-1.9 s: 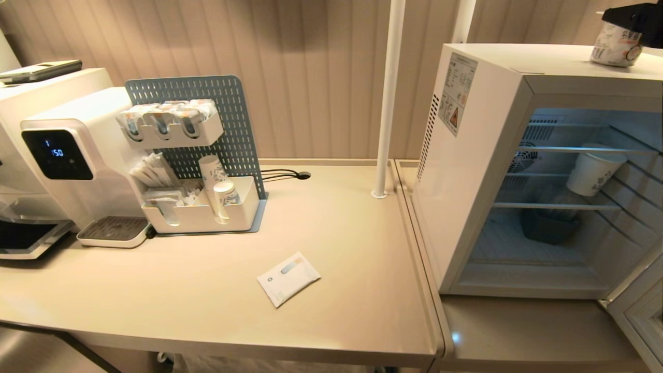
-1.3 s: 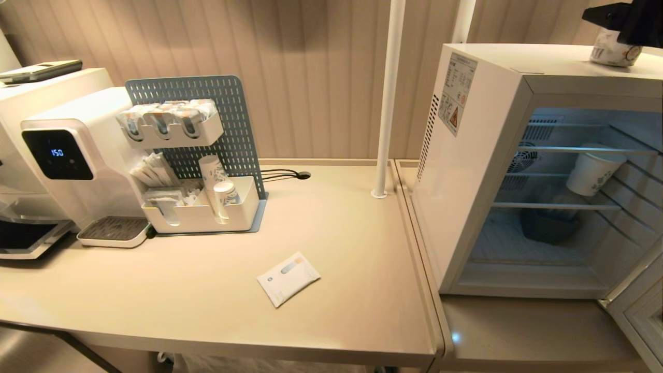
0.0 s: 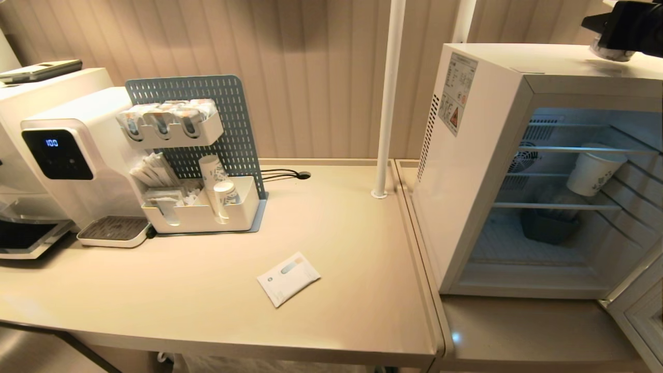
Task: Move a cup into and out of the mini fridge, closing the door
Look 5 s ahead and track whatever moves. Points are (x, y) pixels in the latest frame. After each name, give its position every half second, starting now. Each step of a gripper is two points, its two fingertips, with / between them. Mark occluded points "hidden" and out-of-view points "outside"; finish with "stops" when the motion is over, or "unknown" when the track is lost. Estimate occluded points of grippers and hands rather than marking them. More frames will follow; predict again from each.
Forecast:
small yogurt cup: (617, 34) (643, 31) hidden hidden hidden hidden hidden hidden hidden hidden hidden
robot's right gripper: (581, 28)/(615, 30) (603, 16)/(638, 18) outside outside outside outside outside outside outside stops

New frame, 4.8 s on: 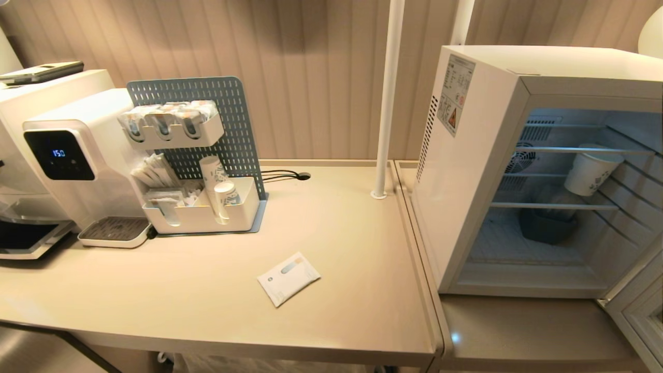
small yogurt cup: hidden hidden hidden hidden hidden hidden hidden hidden hidden (567, 219) (559, 204)
mini fridge glass door: (642, 313) (641, 307) (636, 291) (631, 275) stops
robot's right gripper: outside outside outside outside outside outside outside outside (634, 283)/outside (537, 213)/(564, 213) (530, 196)/(557, 198)

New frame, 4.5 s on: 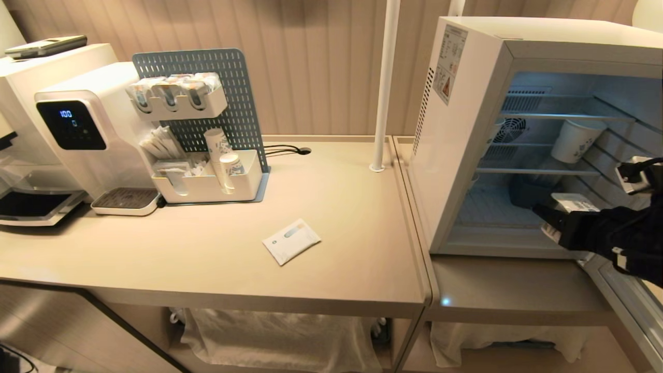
small yogurt cup: (567, 219) (558, 203) (550, 188) (541, 179) (533, 173) (531, 173) (535, 169) (535, 157) (528, 150) (523, 147) (520, 147)
robot's right gripper: (536, 210)/(563, 211) (529, 194)/(556, 197) (524, 178)/(550, 181) (517, 168)/(543, 170) (512, 162)/(537, 164) (511, 169)/(536, 170) (513, 160)/(539, 161) (517, 145)/(543, 146) (509, 140)/(535, 141) (503, 142)/(527, 143) (502, 144)/(526, 145)

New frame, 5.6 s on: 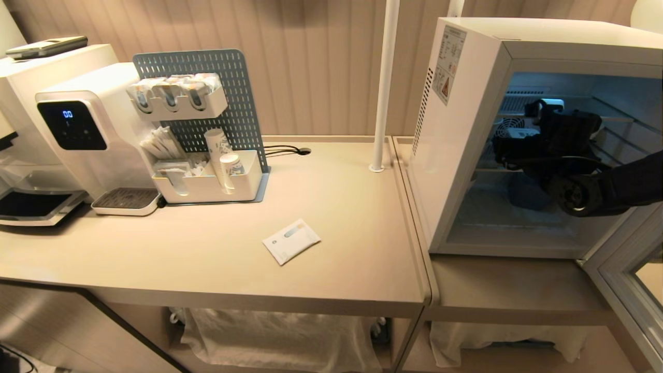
small yogurt cup: (520, 147) (521, 147) (523, 147) (523, 147) (523, 147) (523, 147) (523, 147) (523, 147) (523, 147) (516, 152) (500, 166)
robot's right gripper: (497, 142)/(536, 144) (499, 144)/(546, 147) (521, 157)/(578, 161) (569, 175)/(614, 177) outside outside outside outside stops

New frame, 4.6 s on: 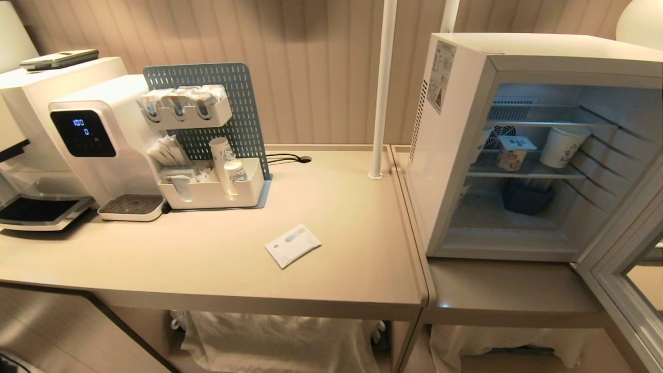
small yogurt cup: (514, 153) (496, 169) (492, 173) (476, 160) (466, 152) (448, 153) (420, 153) (388, 153) (366, 154) stops
mini fridge glass door: (632, 269) (628, 262) (626, 257) (617, 233) (609, 222) (598, 220) (574, 217) (538, 215) (506, 213) (500, 214) (474, 214)
robot's right gripper: outside outside outside outside outside outside outside outside outside outside (579, 220)/(579, 219)

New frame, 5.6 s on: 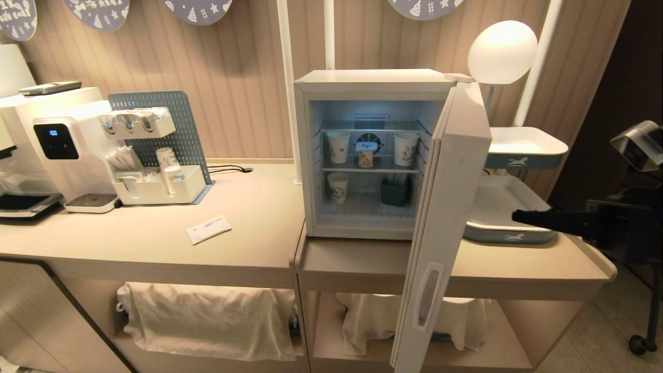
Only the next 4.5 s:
mini fridge glass door: (443, 216) (413, 204) (385, 182) (377, 169) (377, 169) (377, 169) (377, 170) (377, 170) (377, 170) (384, 184)
robot's right gripper: (509, 217)/(509, 216) (424, 172)/(424, 172) (399, 147)/(400, 147) (414, 147)/(415, 147) (417, 146)/(418, 146) (597, 117)/(599, 117) outside outside outside outside

